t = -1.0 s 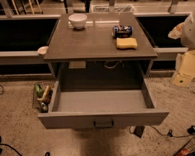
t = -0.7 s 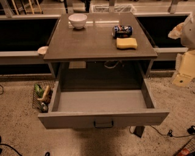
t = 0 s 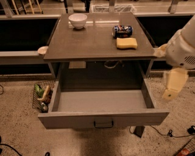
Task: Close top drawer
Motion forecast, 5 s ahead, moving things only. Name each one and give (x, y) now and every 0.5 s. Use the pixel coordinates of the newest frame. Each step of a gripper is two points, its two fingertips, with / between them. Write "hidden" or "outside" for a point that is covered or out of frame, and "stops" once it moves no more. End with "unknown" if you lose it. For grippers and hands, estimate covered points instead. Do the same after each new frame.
grey drawer with black handle: (102, 96) (102, 96) (102, 96) (102, 96) (102, 96) (102, 96) (102, 96) (102, 96) (102, 94) (102, 89) (102, 87)
robot gripper: (154, 54)/(164, 100) (140, 77)/(149, 115) (133, 95)/(140, 122) (129, 110)/(135, 125) (125, 125)/(129, 128) (125, 126)/(128, 129) (124, 127)/(127, 130) (124, 125)/(128, 133) (123, 119)/(131, 141) (123, 108)/(133, 147) (121, 105)/(132, 144)

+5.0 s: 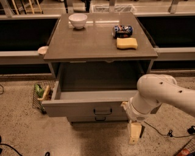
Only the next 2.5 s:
grey drawer with black handle: (102, 87) (101, 84) (101, 81) (101, 76) (100, 72) (100, 69)
robot gripper: (121, 105)/(132, 144) (120, 103)/(125, 126) (122, 98)/(125, 115) (126, 91)/(128, 107) (129, 79)/(131, 106) (131, 76)/(132, 106)

